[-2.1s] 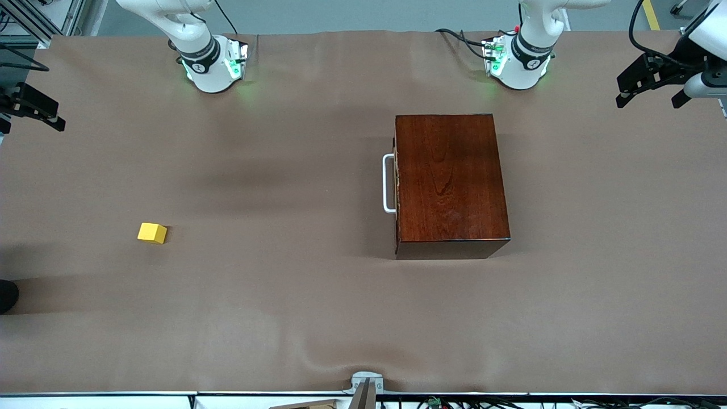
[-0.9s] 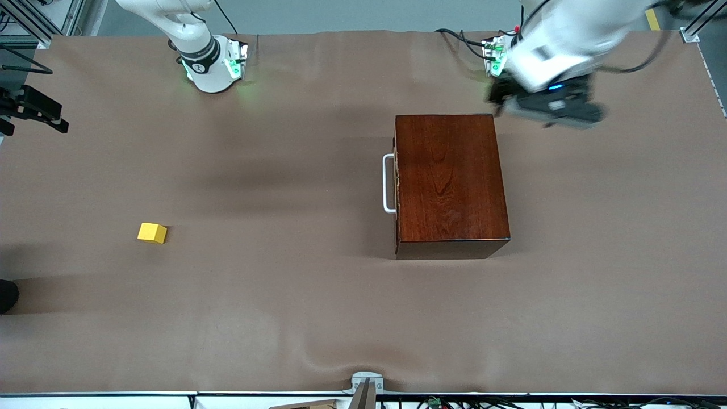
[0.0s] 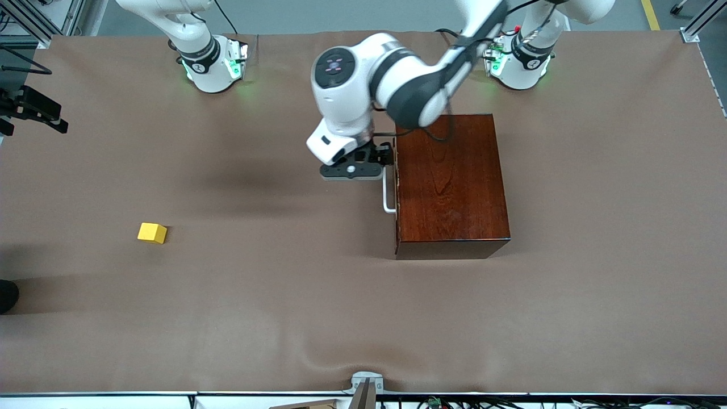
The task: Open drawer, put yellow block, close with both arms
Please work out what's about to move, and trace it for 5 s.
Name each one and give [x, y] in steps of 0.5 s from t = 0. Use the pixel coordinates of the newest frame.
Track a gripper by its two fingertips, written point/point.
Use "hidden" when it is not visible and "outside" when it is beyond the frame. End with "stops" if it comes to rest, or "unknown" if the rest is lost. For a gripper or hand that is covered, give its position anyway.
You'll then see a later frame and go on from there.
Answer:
wooden drawer with white handle: [441, 185] [441, 185] [441, 185] [441, 185] [437, 185] [429, 185] [419, 185] [411, 185] [408, 185] stops
robot's left gripper: [345, 170]/[380, 169] [350, 175]/[381, 173] [359, 180]/[389, 178] [357, 182]/[386, 179] [352, 185]/[382, 181] [342, 186]/[372, 181] [329, 183]/[360, 179] [322, 184]/[353, 180] [319, 185]/[350, 181] [317, 185]/[349, 181] [307, 182]/[340, 178]

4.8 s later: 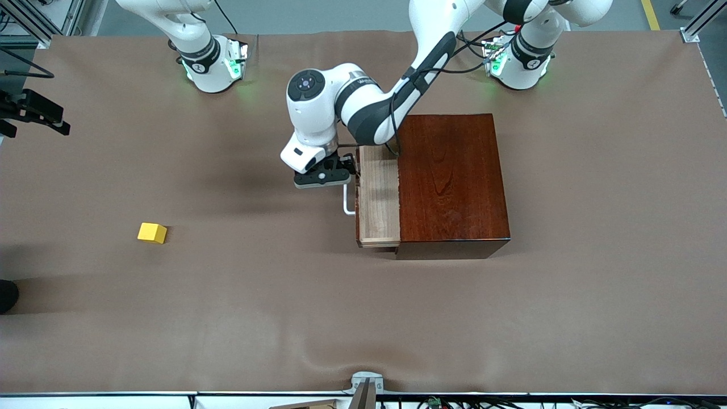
robot's left gripper: [311, 184]/[343, 180] [310, 176]/[344, 172] [375, 148]/[418, 136] [483, 160]/[530, 146] [580, 150]/[632, 142] [618, 126]/[672, 122] [628, 120]/[683, 119] [618, 119]/[673, 119] [617, 120]/[671, 121] stops
robot's right gripper: [17, 133]/[67, 131] [17, 133]/[67, 131] [18, 135]/[68, 133] [21, 145]/[69, 144] [25, 166]/[70, 167] [41, 190]/[81, 193] [63, 201]/[97, 204] [74, 215]/[108, 219] [99, 225]/[130, 228] [120, 228]/[149, 230] [129, 234]/[158, 236]

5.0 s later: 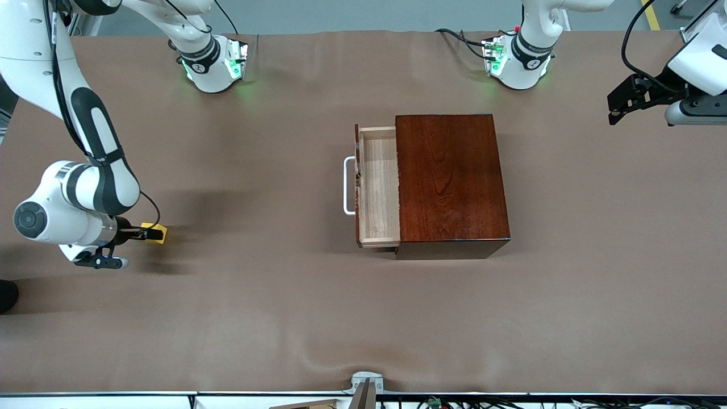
yellow block: [152, 233] [151, 234] [147, 231] [161, 225] [189, 215] [229, 202] [272, 187] [318, 171] [356, 163] [371, 166] [377, 171]
robot's left gripper: [613, 121]/[667, 122] [612, 121]/[666, 122] [612, 122]/[666, 123] [610, 123]/[664, 124] [607, 122]/[660, 124] [605, 122]/[659, 124] [603, 122]/[656, 124] [602, 123]/[655, 125] stops
robot's right gripper: [130, 233]/[158, 236] [140, 232]/[157, 234] [133, 231]/[150, 233] [140, 223]/[157, 228] [174, 211]/[190, 221] [220, 196]/[234, 210] [264, 182]/[274, 200] [312, 161]/[320, 180] [349, 154]/[355, 172] [369, 159]/[374, 176] [371, 163]/[376, 181]

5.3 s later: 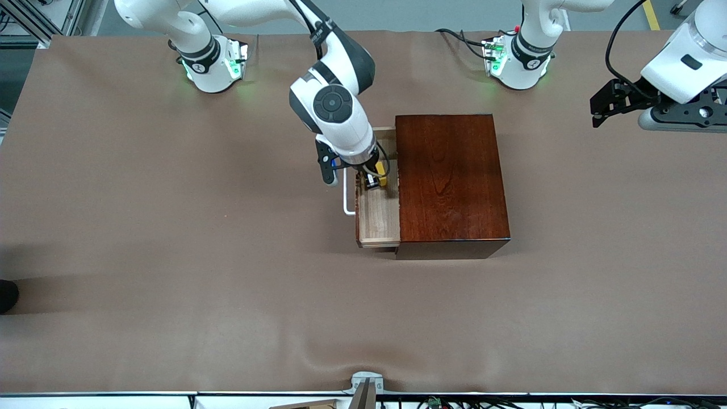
robot's left gripper: [596, 124]/[649, 126] [591, 123]/[643, 126] [582, 121]/[634, 125] [513, 112]/[563, 114] [438, 129]/[483, 127] [368, 148]/[408, 143] [320, 170]/[355, 158] [305, 189]/[333, 172] [309, 200]/[330, 178] [320, 203]/[338, 180] [334, 204]/[350, 179]
robot's right gripper: [371, 166]/[376, 183] [372, 169]/[376, 186] [370, 163]/[378, 192] [370, 159]/[379, 190] [333, 175]/[345, 209] [283, 181]/[301, 213] [224, 190]/[248, 219] [170, 191]/[203, 213] [105, 180]/[144, 195] [65, 161]/[109, 170] [26, 153]/[73, 154]

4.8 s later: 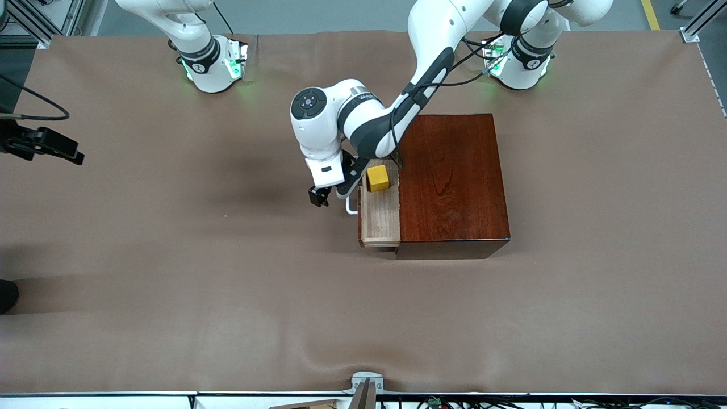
wooden drawer with white handle: [406, 185] [421, 185] [435, 185] [440, 185] stops
robot's left gripper: [325, 204]/[342, 179] [344, 207]/[359, 180] [358, 212]/[371, 184] [364, 213]/[376, 184] [367, 213]/[379, 184] [347, 199]/[364, 169] [401, 175]/[429, 145] [507, 164]/[548, 139] [599, 155]/[650, 141] [632, 135]/[685, 128] [635, 122]/[689, 120]
robot's right gripper: [35, 156]/[81, 160] [28, 148]/[74, 148] [18, 142]/[67, 142] [22, 140]/[69, 140] stops

